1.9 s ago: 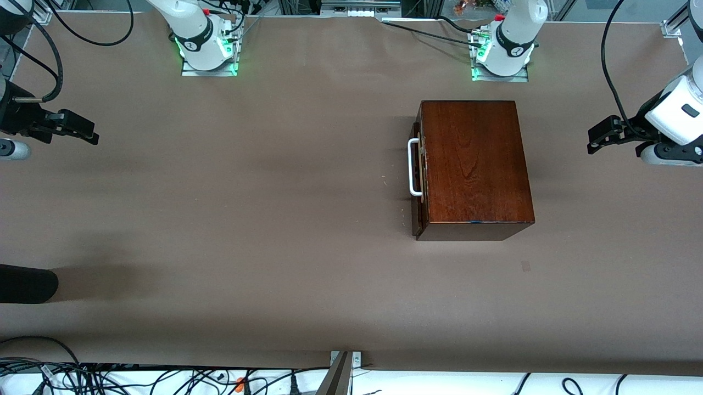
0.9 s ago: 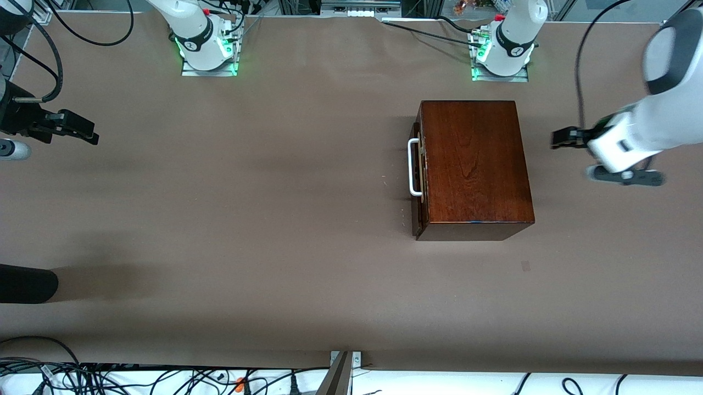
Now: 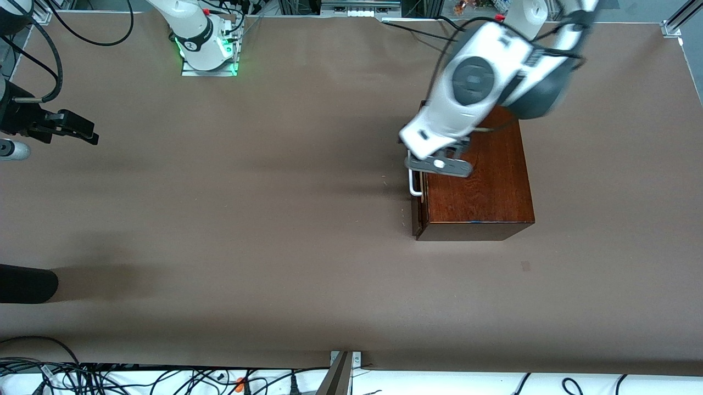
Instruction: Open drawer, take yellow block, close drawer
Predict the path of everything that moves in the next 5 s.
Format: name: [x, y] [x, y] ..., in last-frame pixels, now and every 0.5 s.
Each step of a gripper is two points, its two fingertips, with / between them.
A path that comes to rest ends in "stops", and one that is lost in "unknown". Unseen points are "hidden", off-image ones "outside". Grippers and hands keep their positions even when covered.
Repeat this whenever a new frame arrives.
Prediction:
wooden drawer with white handle: [466, 169] [466, 169] [466, 169] [466, 169] [465, 169] [460, 169] [446, 169] [433, 169] [424, 169] stops
yellow block: hidden hidden hidden hidden hidden hidden [420, 151] [407, 151] [397, 151] stops
robot's left gripper: [408, 145]/[444, 150] [385, 149]/[417, 150] [384, 156]/[416, 157] [382, 159]/[413, 160] [381, 161]/[411, 161] [375, 162]/[405, 162] [362, 161]/[392, 162] [347, 160]/[377, 162] [338, 160]/[369, 162] [334, 161]/[364, 162] [341, 151]/[373, 152]

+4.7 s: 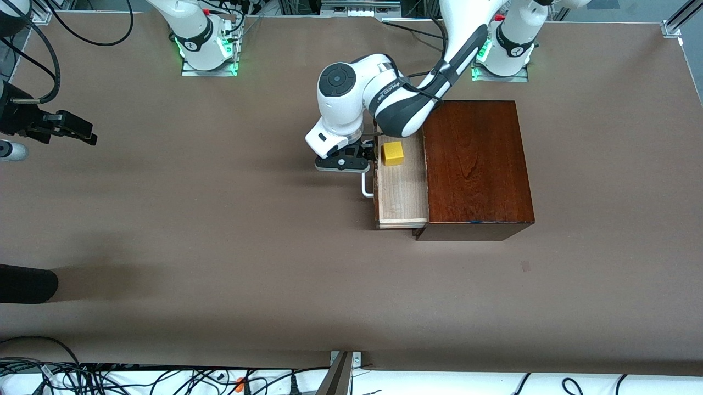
yellow block: [392, 153] [392, 153] [392, 153] [392, 153] [392, 153] [392, 153] [392, 153] [392, 153] [393, 153] [390, 153] [343, 161]
robot's left gripper: [333, 160]/[364, 162] [363, 143]/[399, 143] [468, 147]/[512, 151] [535, 141]/[579, 150] [570, 147]/[614, 155] [582, 140]/[629, 145] [587, 140]/[633, 145] stops
robot's right gripper: [51, 140]/[93, 141] [57, 145]/[99, 147] [98, 139]/[134, 151] [182, 118]/[210, 143] [298, 118]/[308, 151] [376, 118]/[376, 151] [390, 131]/[391, 161] [389, 141]/[389, 169] [392, 150]/[392, 168] [396, 142]/[396, 160] [327, 154]/[333, 174]

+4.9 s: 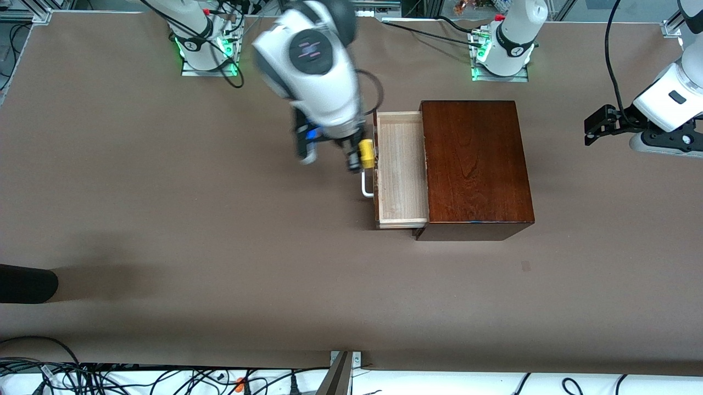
yellow block: [365, 154] [281, 181] [196, 209] [118, 236] [121, 242] [125, 244] stops
robot's right gripper: [358, 147]/[360, 167] [250, 180]/[263, 197] [153, 209]/[170, 220] [110, 235]/[127, 240] [114, 242]/[130, 244] [117, 244]/[134, 245] [107, 249]/[136, 249] [67, 228]/[103, 228] [61, 193]/[101, 191] [86, 168]/[124, 169] [113, 171]/[150, 173]

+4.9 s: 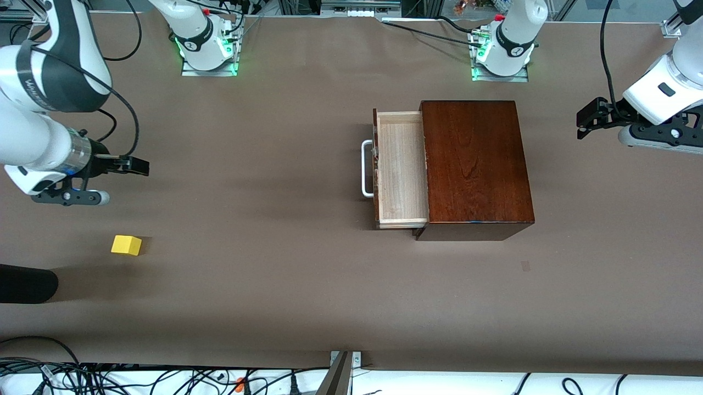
robot's left gripper: [580, 135]/[627, 141] [580, 134]/[627, 141] [580, 134]/[627, 141] [580, 134]/[627, 141] [580, 135]/[627, 141] [566, 131]/[610, 141] [485, 127]/[515, 153] [389, 151]/[401, 183] [359, 151]/[359, 181] [358, 155]/[356, 184] [373, 155]/[372, 185]
robot's right gripper: [108, 170]/[145, 172] [112, 172]/[149, 175] [96, 172]/[134, 174] [93, 173]/[132, 172] [89, 176]/[128, 175] [100, 179]/[137, 178] [94, 185]/[132, 185] [79, 190]/[119, 190] stops

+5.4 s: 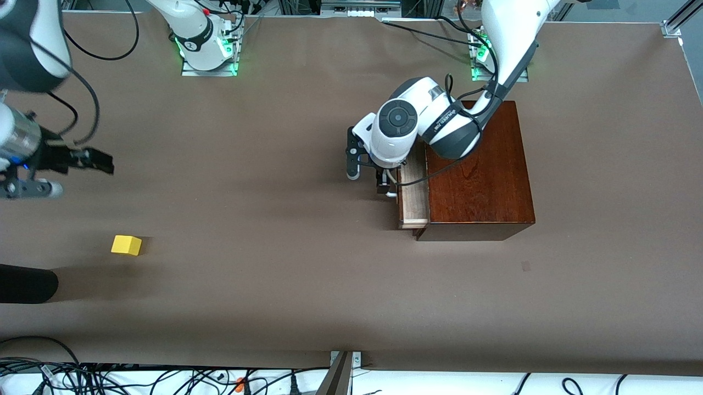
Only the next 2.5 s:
wooden drawer with white handle: [443, 169] [460, 169] [465, 169] stops
robot's left gripper: [381, 156]/[382, 186] [406, 167]/[409, 197] [407, 166]/[410, 197] [424, 138]/[440, 171] [504, 141]/[536, 170] [569, 142]/[615, 155]
robot's right gripper: [68, 168]/[109, 168] [47, 134]/[91, 135] stops

